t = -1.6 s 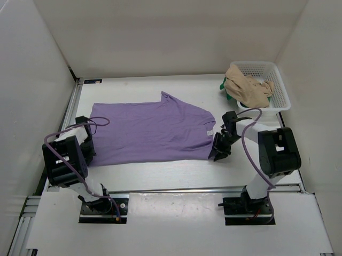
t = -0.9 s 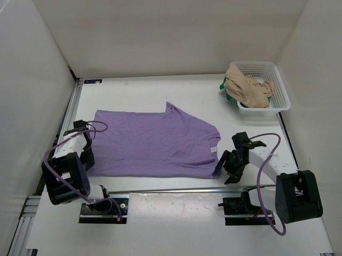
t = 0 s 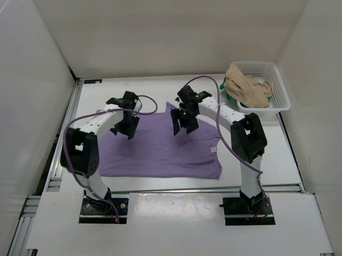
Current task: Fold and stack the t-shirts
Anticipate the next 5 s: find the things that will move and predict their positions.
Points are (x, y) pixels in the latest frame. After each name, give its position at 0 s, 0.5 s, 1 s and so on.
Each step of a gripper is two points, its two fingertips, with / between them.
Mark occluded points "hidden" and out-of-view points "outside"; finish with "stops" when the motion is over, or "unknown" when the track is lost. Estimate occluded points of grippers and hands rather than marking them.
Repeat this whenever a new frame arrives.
robot's left gripper: (117, 134)/(128, 138) (132, 134)/(142, 138) (131, 135)/(141, 139) (129, 135)/(139, 139) (166, 133)/(175, 141) (180, 147)/(187, 153) (182, 151)/(185, 154) (182, 152)/(187, 156) (185, 157)/(185, 157) (179, 152)/(179, 152) (181, 150)/(182, 151)
robot's right gripper: (175, 134)/(186, 133) (179, 150)/(185, 149) (186, 153)/(186, 153) (190, 165)/(192, 164) (196, 155)/(202, 155) (212, 151)/(218, 154) (210, 153)/(214, 154) (212, 153)/(212, 153) (212, 153)/(212, 153) (214, 148)/(214, 148) (214, 147)/(214, 147)

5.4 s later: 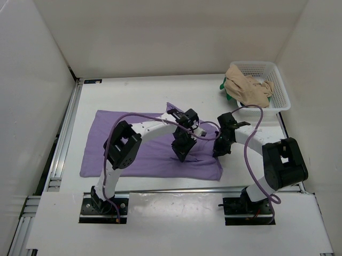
robot's left gripper: (182, 160)/(183, 161) (185, 148)/(190, 152) (187, 153)/(190, 155) (186, 156)/(186, 156) (181, 147)/(181, 147) (174, 144)/(174, 144) (171, 141)/(171, 141) (157, 133)/(170, 142) (80, 158)/(98, 156) (75, 177)/(88, 172) (86, 177)/(86, 177)
robot's right gripper: (214, 156)/(214, 156) (214, 156)/(214, 156) (214, 156)/(214, 156) (214, 156)/(214, 156) (212, 146)/(212, 146) (209, 141)/(209, 141) (207, 135)/(210, 137) (207, 137)/(223, 142) (211, 169)/(227, 176) (212, 173)/(216, 175) (218, 174)/(218, 174)

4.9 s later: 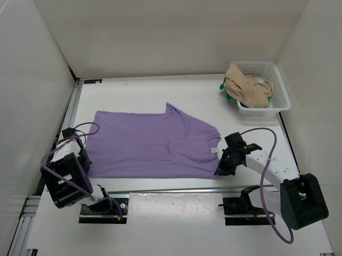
purple t-shirt: (152, 146) (152, 149) (152, 149) (152, 149) (153, 150) (153, 157) stops
robot's left gripper: (85, 173)/(85, 173) (75, 183)/(92, 175) (72, 113)/(89, 108) (86, 124)/(100, 120) (99, 122)/(99, 122) (102, 136)/(102, 136) (100, 149)/(100, 149) (100, 149)/(100, 149) (101, 149)/(101, 149) (100, 142)/(100, 142) (97, 131)/(97, 131)
robot's right gripper: (216, 174)/(216, 174) (216, 163)/(232, 172) (173, 92)/(188, 95) (165, 106)/(177, 109) (175, 114)/(175, 114) (187, 143)/(189, 144) (191, 152)/(200, 153) (162, 137)/(169, 136) (164, 139)/(169, 138) (172, 138)/(172, 138) (214, 135)/(214, 135)

